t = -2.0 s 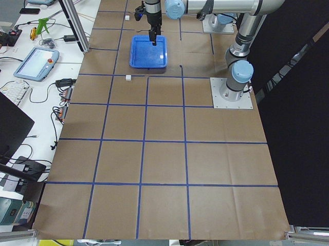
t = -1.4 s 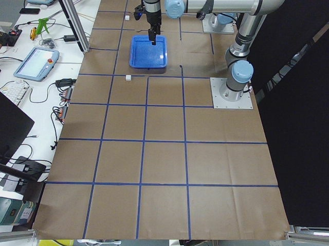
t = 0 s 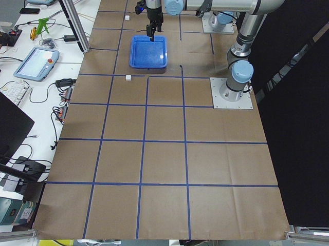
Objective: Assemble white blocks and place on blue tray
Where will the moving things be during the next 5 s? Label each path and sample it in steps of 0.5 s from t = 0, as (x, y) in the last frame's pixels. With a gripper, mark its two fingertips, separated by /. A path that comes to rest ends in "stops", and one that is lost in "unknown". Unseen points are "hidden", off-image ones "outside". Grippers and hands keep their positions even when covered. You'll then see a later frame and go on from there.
white block: (129, 78) (129, 78) (129, 78) (129, 78) (129, 78) (129, 78) (129, 78) (128, 78) (127, 77) (128, 73) (135, 58)
robot's left gripper: (153, 41)/(159, 33) (144, 43)/(155, 37) (138, 48)/(151, 45) (132, 55)/(145, 52) (126, 62)/(139, 62) (123, 69)/(136, 70) (120, 73)/(133, 74) (121, 76)/(133, 77) (125, 77)/(131, 78) (126, 74)/(131, 74) (134, 58)/(139, 58)
robot's right gripper: outside outside outside outside outside (129, 7)/(118, 6) (131, 12)/(120, 12) (132, 16)/(123, 16) (133, 17)/(124, 17) (131, 18)/(125, 17) (130, 17)/(126, 17)

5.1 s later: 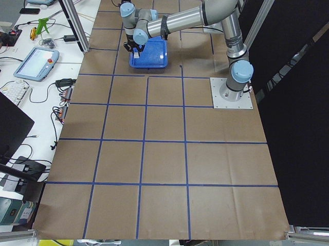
white block: (136, 55) (142, 53) (145, 52) (147, 54) stops
white block: hidden (125, 8) (128, 8) (130, 8) hidden hidden hidden hidden (138, 34) (142, 42) (144, 45)
robot's left gripper: (135, 56)/(140, 56) (141, 52)/(146, 52) (143, 53)/(148, 53) (145, 54)/(150, 54) (142, 54)/(153, 52) (142, 52)/(154, 50) (144, 49)/(156, 47) (148, 48)/(161, 44) (153, 48)/(166, 41) (154, 47)/(164, 39) (155, 48)/(163, 38)
robot's right gripper: (130, 17)/(126, 17) (128, 11)/(124, 11) (129, 5)/(125, 5) (135, 9)/(131, 9) (141, 12)/(137, 12) (142, 14)/(137, 14) (141, 18)/(136, 18) (140, 27)/(135, 26) (141, 36)/(136, 35) (145, 43)/(140, 42) (147, 47)/(143, 46)

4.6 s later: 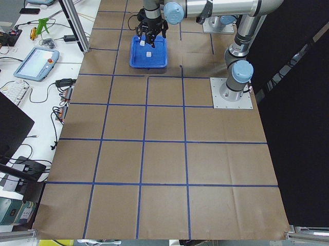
white block: (142, 43) (144, 46) (146, 48) (148, 50) stops
robot's left gripper: (154, 48)/(164, 39) (156, 48)/(163, 38) (158, 48)/(161, 37) (159, 48)/(162, 38) (158, 48)/(162, 37) (156, 48)/(160, 37) (154, 48)/(157, 37) stops
robot's right gripper: (145, 44)/(141, 43) (148, 47)/(143, 47) (150, 50)/(146, 49) (151, 51)/(146, 50) stops

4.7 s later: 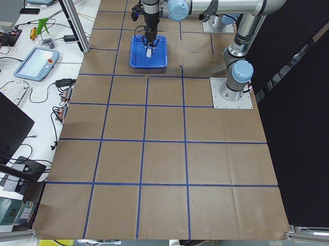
robot's right gripper: (152, 52)/(147, 52) (152, 53)/(148, 52) (152, 53)/(148, 53) (155, 51)/(144, 50) (153, 49)/(142, 47) (153, 39)/(142, 38) (153, 24)/(143, 22) (153, 8)/(147, 2) outside outside outside

